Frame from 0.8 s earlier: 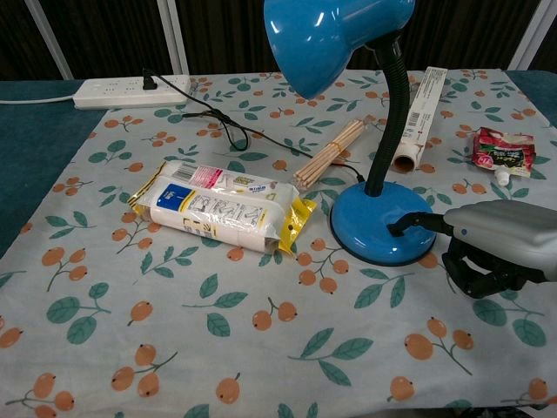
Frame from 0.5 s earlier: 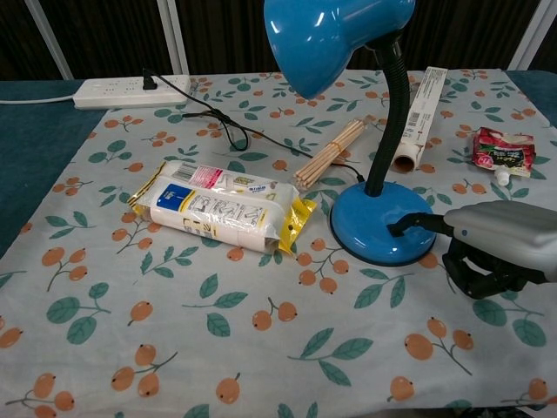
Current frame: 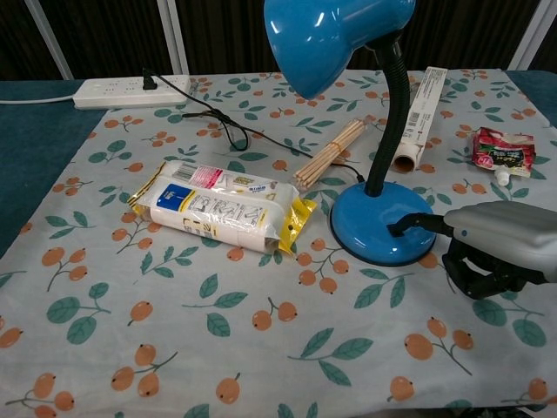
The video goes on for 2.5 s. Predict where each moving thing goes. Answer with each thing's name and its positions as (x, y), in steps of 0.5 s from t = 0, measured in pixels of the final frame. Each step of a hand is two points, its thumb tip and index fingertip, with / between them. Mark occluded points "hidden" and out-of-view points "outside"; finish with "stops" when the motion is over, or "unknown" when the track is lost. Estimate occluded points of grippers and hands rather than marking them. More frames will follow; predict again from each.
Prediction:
right robot hand: (446, 257)/(391, 231) (446, 257)/(391, 231) (446, 259)/(391, 231) (446, 263)/(392, 232) (453, 227)/(405, 197) outside

